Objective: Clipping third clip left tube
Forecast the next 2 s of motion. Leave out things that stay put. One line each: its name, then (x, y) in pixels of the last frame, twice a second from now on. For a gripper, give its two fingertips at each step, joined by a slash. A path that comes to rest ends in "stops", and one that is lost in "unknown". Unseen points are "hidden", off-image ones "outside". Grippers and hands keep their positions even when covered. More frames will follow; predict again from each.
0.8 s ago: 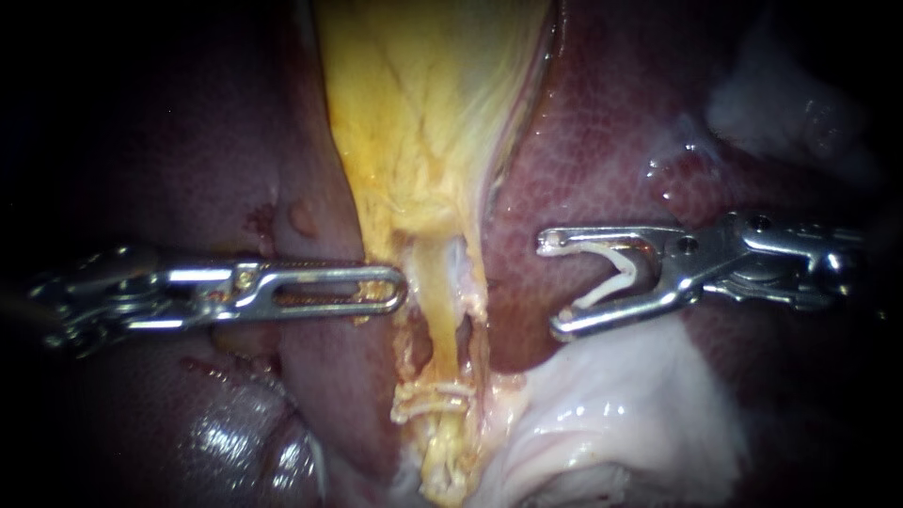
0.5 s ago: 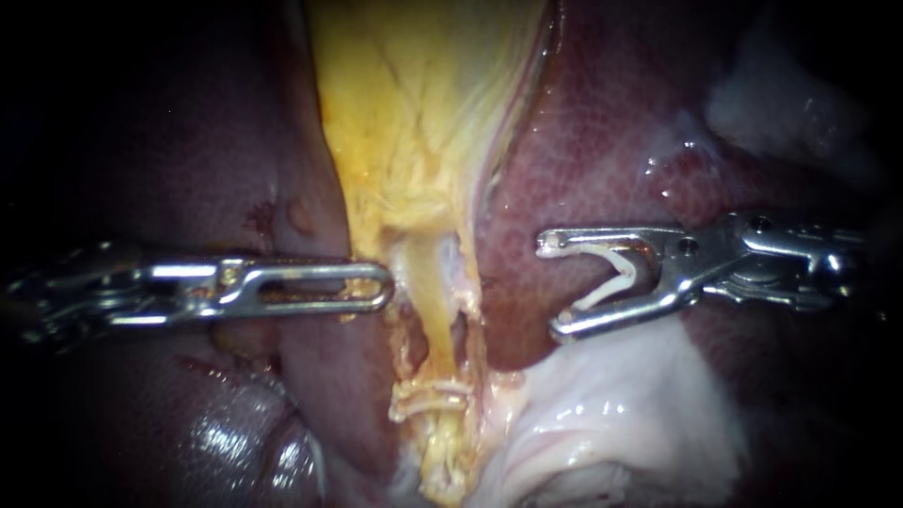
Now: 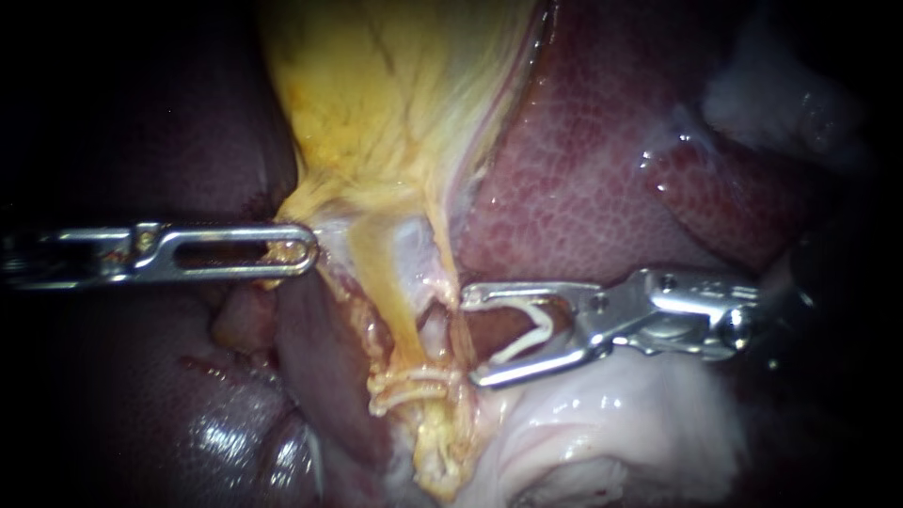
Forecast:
white surgical clip: (511, 330) (459, 345) (428, 363) (409, 347) (398, 331)
right gripper: (463, 296)/(474, 378) (424, 313)/(423, 393) (386, 336)/(393, 413) (359, 323)/(372, 391) (353, 319)/(358, 353)

